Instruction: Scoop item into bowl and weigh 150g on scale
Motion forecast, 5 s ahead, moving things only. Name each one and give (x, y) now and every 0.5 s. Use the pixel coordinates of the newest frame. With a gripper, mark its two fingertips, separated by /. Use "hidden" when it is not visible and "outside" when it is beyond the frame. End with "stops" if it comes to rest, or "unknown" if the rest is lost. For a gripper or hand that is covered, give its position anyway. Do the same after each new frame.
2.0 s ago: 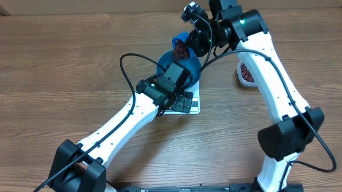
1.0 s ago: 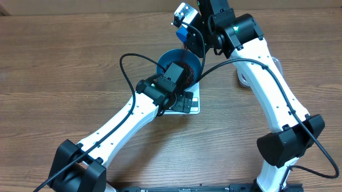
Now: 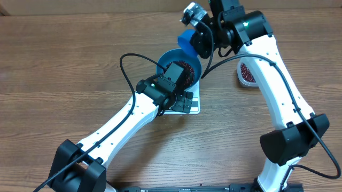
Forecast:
blue scoop: (191, 43) (233, 47) (247, 59) (262, 71) (268, 70) (273, 65) (271, 53) (231, 41) (196, 46) (188, 51) (188, 51)
robot's right gripper: (194, 42)/(194, 42) (235, 42)/(235, 42) (272, 54)/(272, 54) (262, 66)/(262, 66) (261, 70)/(261, 70) (283, 64)/(283, 64) (283, 55)/(283, 55) (238, 35)/(238, 35) (198, 46)/(198, 46) (190, 51)/(190, 51) (190, 51)/(190, 51)

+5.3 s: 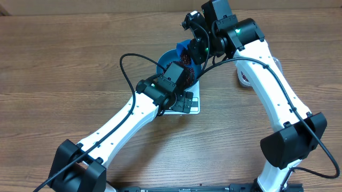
blue scoop: (188, 51) hidden hidden hidden (235, 36) (242, 46) (254, 63) (262, 69) (268, 68) (269, 47) (224, 41)
robot's right gripper: (191, 51)/(191, 51) (188, 48)/(188, 48) (184, 49)/(184, 49) (185, 48)/(185, 48) (209, 38)/(209, 38) (268, 39)/(268, 39) (264, 63)/(264, 63) (256, 67)/(256, 67) (271, 65)/(271, 65) (274, 44)/(274, 44) (229, 40)/(229, 40)

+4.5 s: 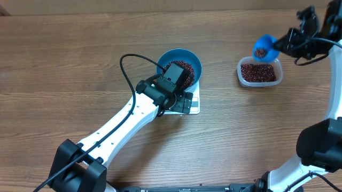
blue scoop: (269, 47) (224, 41) (210, 43) (197, 44) (189, 45) (189, 45) (190, 47) (188, 46) (187, 45) (190, 44) (204, 40)
robot's right gripper: (274, 44)/(274, 44) (229, 40)/(229, 40) (192, 51)/(192, 51) (192, 47)/(192, 47) (191, 48)/(191, 48) (191, 48)/(191, 48) (191, 48)/(191, 48) (190, 47)/(190, 47) (189, 45)/(189, 45) (189, 45)/(189, 45) (191, 42)/(191, 42)

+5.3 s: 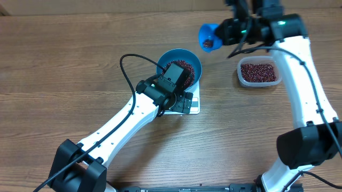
blue scoop: (213, 37) (256, 42) (229, 46) (201, 49) (204, 47) (245, 42) (254, 55) (264, 68) (268, 74) stops
robot's right gripper: (215, 33)/(215, 33) (263, 37)/(263, 37) (224, 36)/(224, 36) (187, 49)/(187, 49) (202, 40)/(202, 40) (261, 38)/(261, 38) (280, 51)/(280, 51) (265, 59)/(274, 67) (276, 57)/(296, 69) (286, 46)/(307, 61) (279, 41)/(298, 56)

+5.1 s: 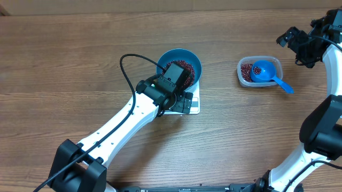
robot's right gripper: (279, 41)/(297, 56) (279, 41)/(297, 56) (279, 41)/(297, 56) (279, 41)/(297, 56) (279, 41)/(297, 56) (279, 41)/(297, 56) (279, 41)/(297, 56) (277, 41)/(296, 55) (255, 30)/(276, 41) (261, 17)/(290, 24) (262, 18)/(291, 25)

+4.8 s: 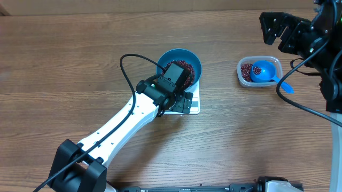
robot's left gripper: (160, 98)/(186, 103) (160, 98)/(186, 103) (160, 98)/(186, 103) (160, 98)/(186, 103) (160, 98)/(186, 103) (160, 98)/(186, 103) (160, 98)/(186, 103) (160, 98)/(186, 103) (160, 98)/(186, 103) (160, 98)/(186, 103) (157, 90)/(184, 95)
robot's right gripper: (264, 17)/(293, 23) (248, 45)/(274, 52) (233, 107)/(254, 114) (234, 116)/(256, 119) (242, 109)/(269, 107) (246, 108)/(273, 105) stops

